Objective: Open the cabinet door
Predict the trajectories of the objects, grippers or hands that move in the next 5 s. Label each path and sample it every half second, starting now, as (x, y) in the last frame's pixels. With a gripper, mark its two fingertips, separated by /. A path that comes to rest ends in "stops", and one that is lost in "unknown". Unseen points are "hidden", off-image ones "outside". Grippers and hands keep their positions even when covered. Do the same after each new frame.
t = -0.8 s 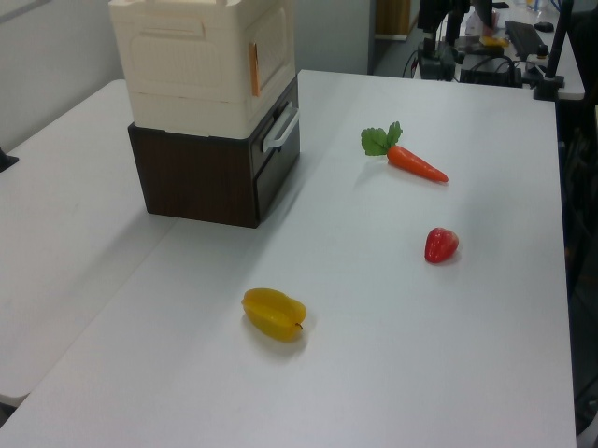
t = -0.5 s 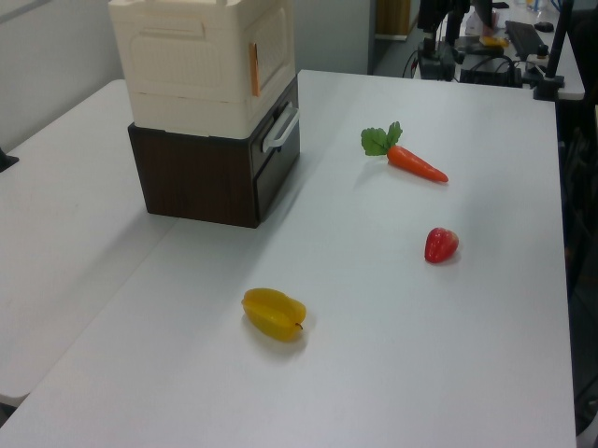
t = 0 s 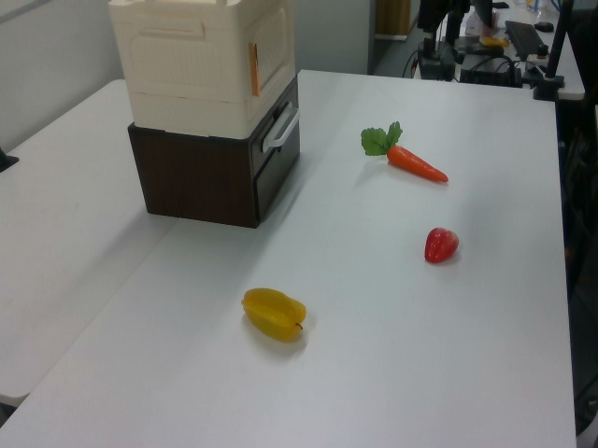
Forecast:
gripper: (453, 39)/(430, 51) (453, 39)/(430, 51) (454, 38)/(432, 50) (453, 38)/(432, 50) (443, 44)/(425, 52) (413, 29)/(398, 35) (385, 13)/(370, 18) (340, 17)/(324, 23) (313, 38)/(298, 46) (284, 58)/(269, 68) (278, 55)/(263, 64)

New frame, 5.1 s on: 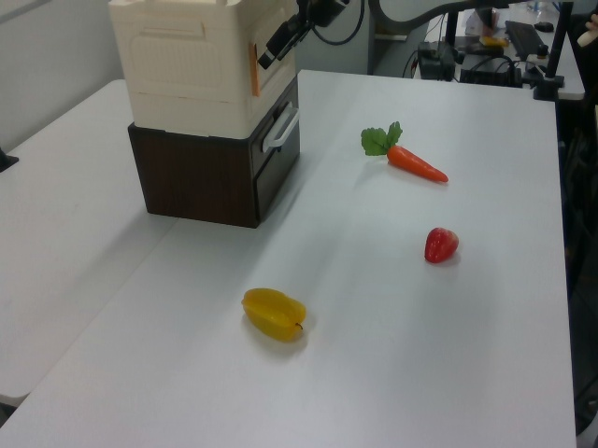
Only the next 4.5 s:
cream cabinet door with orange handle: (269, 46) (269, 46) (269, 46) (269, 46) (271, 46) (280, 47) (305, 45) (336, 40) (347, 33) (350, 29)
gripper: (275, 58)/(262, 66) (267, 58)/(254, 66) (260, 67)/(251, 72) (256, 70)/(253, 72) (257, 70)/(254, 72) (278, 71)/(276, 73) (337, 69)/(334, 71) (411, 54)/(395, 67) (439, 44)/(420, 58) (444, 52)/(425, 67)

